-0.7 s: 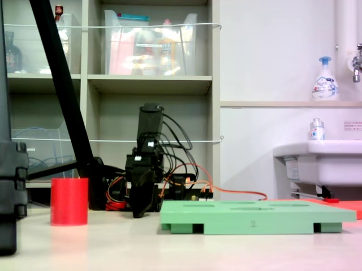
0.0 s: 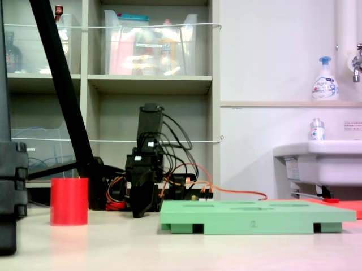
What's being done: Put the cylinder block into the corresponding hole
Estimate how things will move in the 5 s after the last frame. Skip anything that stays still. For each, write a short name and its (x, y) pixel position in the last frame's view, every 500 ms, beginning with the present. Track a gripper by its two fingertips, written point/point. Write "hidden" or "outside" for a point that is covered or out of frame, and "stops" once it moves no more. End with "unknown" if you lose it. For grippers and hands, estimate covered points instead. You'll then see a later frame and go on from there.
red cylinder block: (69, 202) (69, 202) (69, 202) (69, 202) (69, 202) (69, 202) (71, 202) (72, 202) (92, 166) (165, 139) (228, 145)
black robot gripper: (138, 217)/(137, 215) (128, 175)/(124, 176) (133, 158)/(103, 159) (123, 177)/(77, 176) (99, 196)/(54, 194) (84, 206)/(42, 204) (83, 206)/(45, 204) (83, 206)/(48, 205) (105, 170)/(69, 170) (184, 143)/(146, 142) (248, 149)/(214, 149)

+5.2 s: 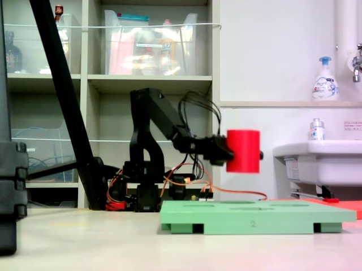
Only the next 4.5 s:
red cylinder block: (243, 151) (240, 177) (240, 184) (240, 190) (236, 199) stops
black robot gripper: (262, 155)/(231, 155) (259, 181)/(230, 181) (258, 189)/(229, 189) (256, 193)/(224, 194) (244, 189)/(200, 194) (222, 120)/(218, 122) (115, 76)/(113, 80) (146, 217)/(145, 215) stops

